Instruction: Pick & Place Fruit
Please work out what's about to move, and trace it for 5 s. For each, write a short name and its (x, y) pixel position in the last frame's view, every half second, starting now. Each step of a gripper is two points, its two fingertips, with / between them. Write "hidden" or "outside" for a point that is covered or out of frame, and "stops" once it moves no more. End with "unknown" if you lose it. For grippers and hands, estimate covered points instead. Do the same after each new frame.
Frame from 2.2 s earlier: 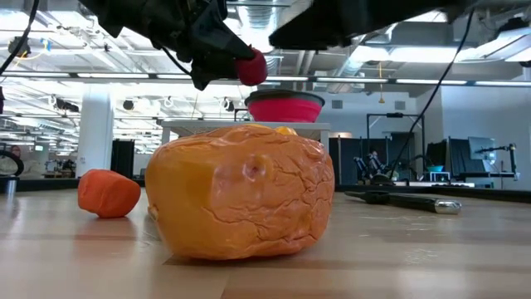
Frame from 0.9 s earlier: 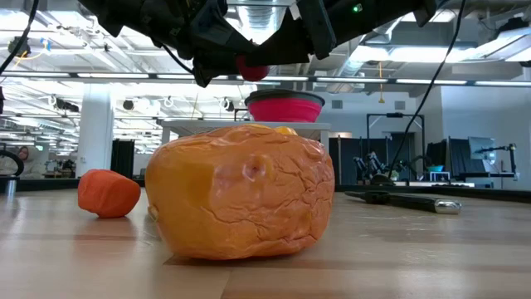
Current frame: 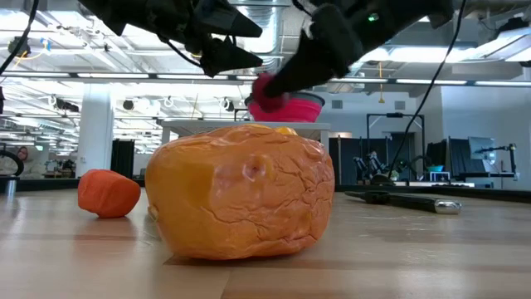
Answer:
small red fruit: (270, 92) (304, 12) (282, 46) hidden hidden hidden hidden hidden hidden hidden hidden
robot's left gripper: (262, 62)/(261, 35) (245, 95)/(246, 78) (232, 112)/(232, 95) (233, 109)/(234, 91) (235, 105)/(235, 87) (235, 105)/(235, 87) (235, 105)/(236, 86) (235, 106)/(235, 87) (236, 104)/(236, 85) (236, 104)/(237, 85) (232, 111)/(234, 95)
robot's right gripper: (266, 92)/(269, 93) (305, 2)/(295, 16) (273, 38)/(280, 44) (274, 97)/(283, 99) (279, 107)/(289, 108) (277, 111)/(289, 111) (275, 85)/(287, 86) (284, 36)/(288, 39) (304, 118)/(297, 113) (290, 170)/(245, 145) (284, 181)/(236, 157)

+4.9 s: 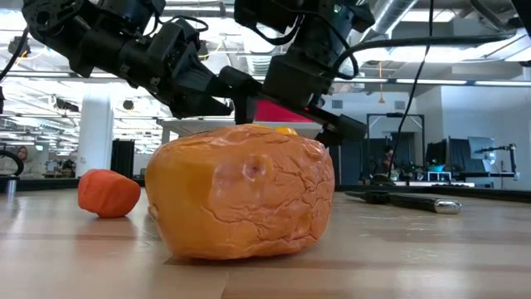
dark red oblong fruit: hidden hidden hidden hidden hidden (256, 25) (254, 18) (251, 7) (253, 19) (255, 31) (255, 33)
robot's left gripper: (233, 110)/(235, 93) (212, 103)/(215, 88) (194, 113)/(196, 98) (195, 109)/(197, 94) (195, 108)/(197, 91) (220, 55)/(217, 34) (256, 47)/(255, 24) (256, 22)/(256, 1) (257, 28)/(257, 10) (258, 54)/(257, 39) (257, 58)/(257, 44)
robot's right gripper: (287, 181)/(238, 155) (269, 184)/(233, 162) (260, 178)/(230, 163) (261, 177)/(239, 168) (269, 126)/(260, 132) (279, 31)/(282, 49) outside/(260, 7) outside/(261, 6) outside/(259, 12) (276, 6)/(279, 28) (267, 5)/(261, 27)

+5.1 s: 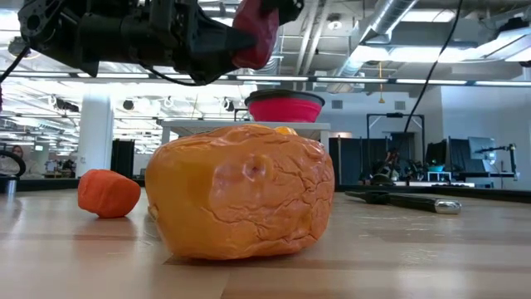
dark red oblong fruit: (255, 33) (255, 34) (285, 58) (291, 57) (274, 56) (269, 88) (269, 98) hidden (274, 93) (276, 94) (277, 99)
robot's left gripper: (257, 59)/(257, 45) (257, 60)/(257, 46) (257, 65)/(256, 49) stops
robot's right gripper: (263, 11)/(258, 32) (251, 19)/(247, 36) (304, 54)/(298, 67) (275, 44)/(281, 54) (268, 48)/(276, 59) (261, 89)/(270, 97) (258, 95)/(268, 104) (260, 97)/(271, 105) (263, 87)/(274, 94) (265, 90)/(275, 96) (267, 90)/(277, 97)

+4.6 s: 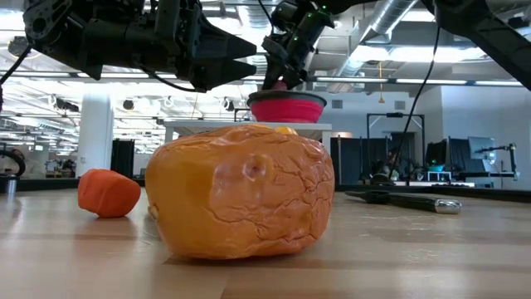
robot's left gripper: (257, 70)/(257, 52) (257, 69)/(257, 52) (257, 69)/(257, 51) (257, 69)/(257, 51) (257, 69)/(257, 51) (256, 67)/(254, 45) (243, 89)/(238, 71) (239, 95)/(235, 76) (239, 97)/(237, 73) (235, 110)/(233, 87) (237, 106)/(237, 82)
robot's right gripper: (265, 89)/(275, 96) (264, 94)/(275, 100) (266, 98)/(276, 104) (266, 97)/(275, 104) (261, 94)/(273, 102) (271, 45)/(278, 48) (286, 29)/(282, 37) (303, 93)/(297, 100) (305, 114)/(251, 123) (281, 149)/(226, 149) (327, 135)/(278, 133)

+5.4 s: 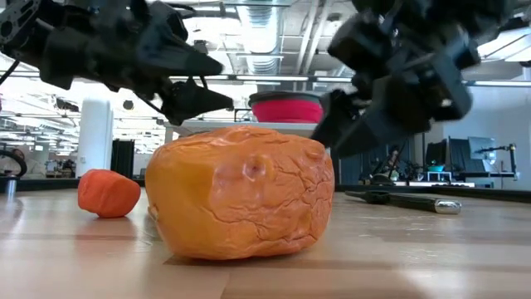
robot's left gripper: (233, 102)/(224, 73) (223, 133)/(209, 106) (224, 135)/(215, 111) (214, 140)/(201, 114) (167, 155)/(151, 129) (209, 167)/(206, 155) (233, 159)/(236, 153) (238, 152)/(241, 145) stops
robot's right gripper: (331, 154)/(304, 153) (295, 184)/(262, 189) (267, 183)/(228, 194) (244, 156)/(222, 167) (243, 158)/(223, 168) (257, 171)/(236, 185) (289, 176)/(290, 179) (287, 177)/(291, 187) (286, 181)/(280, 186) (276, 172)/(249, 171) (266, 194)/(245, 199)

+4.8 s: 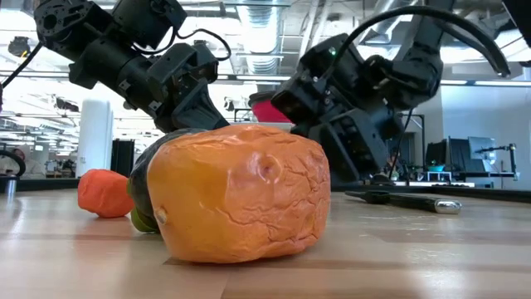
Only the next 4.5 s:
yellow bell pepper: hidden (280, 160) (285, 110) (276, 96) (270, 88) (272, 92) (270, 94) (271, 90) (271, 54) (271, 10)
robot's left gripper: (239, 151)/(241, 144) (232, 155)/(232, 148) (265, 56)/(256, 45) (267, 76)/(264, 65) (267, 79)/(266, 69) (265, 85)/(266, 75) (265, 86)/(265, 75) (267, 80)/(266, 68) (266, 82)/(267, 69) outside
robot's right gripper: (265, 194)/(239, 195) (269, 179)/(261, 184) (274, 124)/(284, 139) (255, 97)/(269, 114) (257, 102)/(270, 117) (264, 109)/(276, 121) (261, 107)/(272, 121) (266, 103)/(269, 131) (313, 158)/(322, 166) (318, 11)/(322, 45)

